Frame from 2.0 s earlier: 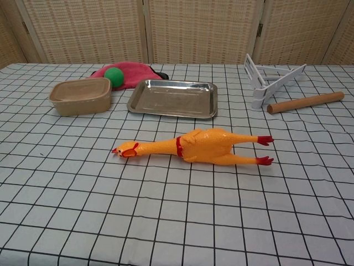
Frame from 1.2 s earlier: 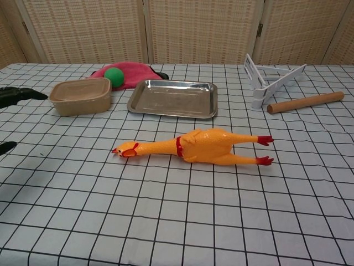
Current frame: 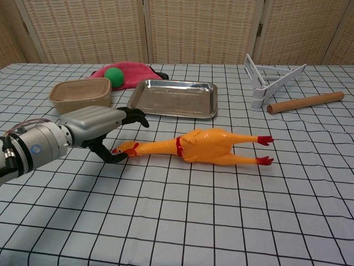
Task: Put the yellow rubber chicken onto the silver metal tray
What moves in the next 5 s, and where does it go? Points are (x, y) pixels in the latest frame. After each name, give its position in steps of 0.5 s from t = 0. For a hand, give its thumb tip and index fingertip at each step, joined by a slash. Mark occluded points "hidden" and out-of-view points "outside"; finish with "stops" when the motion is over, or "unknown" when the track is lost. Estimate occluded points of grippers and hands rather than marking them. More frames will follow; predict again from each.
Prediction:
yellow rubber chicken: (198, 148) (198, 148) (200, 149) (207, 150) (215, 143) (217, 132) (214, 118) (213, 102) (213, 89) (215, 75) (217, 79)
left robot hand: (127, 155)/(148, 126) (137, 158)/(156, 131) (145, 157)/(153, 141) (152, 156)/(158, 142) (157, 144)/(163, 130) (156, 132)/(161, 117) (152, 122)/(156, 105) (148, 108)/(152, 91) (143, 100)/(147, 81) (143, 97)/(146, 77) (145, 96)/(143, 77)
right robot hand: outside outside outside outside outside outside outside (284, 125)/(253, 70) (227, 102)/(213, 62) (216, 84)/(208, 49) (218, 90)/(209, 53)

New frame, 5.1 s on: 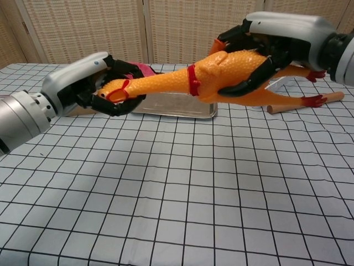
yellow rubber chicken: (217, 81) (212, 78) (212, 78) (214, 79) (211, 84) (189, 86) (177, 81) (175, 83) (173, 88) (172, 95) (171, 101)
left robot hand: (145, 96)/(143, 78) (142, 91)/(139, 73) (142, 92)/(139, 74) (142, 93)/(140, 75) (141, 93)/(139, 75) (132, 92)/(131, 76) (132, 83)/(131, 69) (135, 84)/(138, 65) (136, 92)/(145, 64) (135, 100)/(150, 67) (133, 101)/(153, 66)
right robot hand: (218, 92)/(210, 55) (231, 98)/(208, 41) (229, 99)/(209, 45) (226, 91)/(214, 49) (235, 90)/(220, 44) (272, 73)/(242, 1) (334, 81)/(301, 4) (345, 90)/(312, 14) (350, 89)/(317, 13) (353, 84)/(322, 7) outside

